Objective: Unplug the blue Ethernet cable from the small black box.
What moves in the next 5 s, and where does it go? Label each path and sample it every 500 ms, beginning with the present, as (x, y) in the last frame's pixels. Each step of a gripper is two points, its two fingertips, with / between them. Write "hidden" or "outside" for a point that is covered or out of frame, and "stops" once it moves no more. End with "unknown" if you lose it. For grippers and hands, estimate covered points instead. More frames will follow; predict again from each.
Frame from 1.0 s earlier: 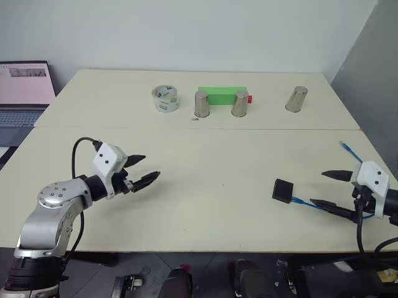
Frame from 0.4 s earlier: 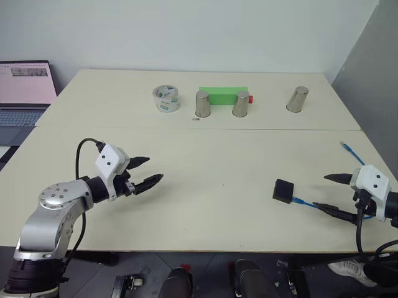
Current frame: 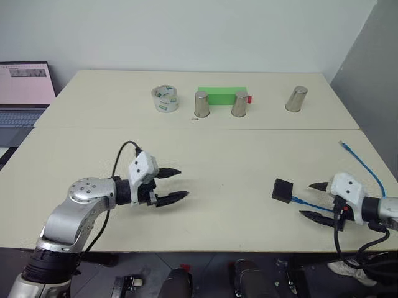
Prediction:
small black box: (283, 191) (280, 189) (257, 181) (220, 168) (211, 168) (207, 169) (205, 175) (207, 177) (206, 178) (207, 179) (208, 181)
blue Ethernet cable: (350, 189) (347, 188) (328, 181) (297, 170) (290, 169) (286, 170) (282, 173) (281, 174) (280, 175) (280, 177) (279, 179)
left gripper: (182, 172)/(189, 192) (193, 177)/(198, 199) (201, 174)/(207, 192) (211, 168)/(220, 179) (211, 169)/(215, 177) (210, 170)/(213, 177) (209, 176)/(210, 183) (211, 178)/(211, 185) (210, 178)/(210, 186) stops
right gripper: (308, 186)/(299, 211) (294, 192)/(291, 205) (269, 184)/(269, 191) (232, 168)/(233, 174) (228, 167)/(229, 177) (229, 168)/(231, 184) (230, 163)/(228, 186) (221, 175)/(218, 193) (219, 178)/(217, 189) (218, 180)/(217, 190) (219, 181)/(217, 194)

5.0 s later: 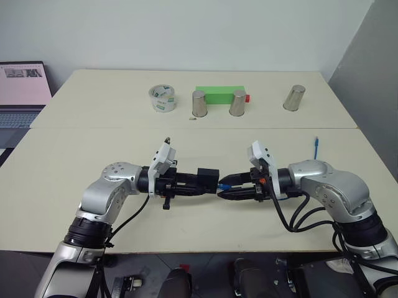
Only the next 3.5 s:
small black box: (208, 181) (209, 182) (209, 183) (200, 185) (193, 178) (175, 154) (149, 152) (133, 151)
blue Ethernet cable: (279, 179) (279, 180) (279, 181) (289, 181) (295, 171) (300, 168) (302, 168) (304, 168)
left gripper: (211, 181)/(210, 189) (211, 182)/(211, 190) (212, 183)/(211, 192) (201, 184)/(200, 194) (198, 178)/(198, 186) (177, 156)/(180, 161) (151, 152)/(156, 156) (130, 150)/(145, 153)
right gripper: (219, 181)/(217, 194) (219, 183)/(218, 194) (221, 186)/(219, 194) (237, 188)/(235, 195) (244, 152)/(242, 156) (267, 137)/(253, 148) (242, 144)/(231, 160) (226, 149)/(217, 168)

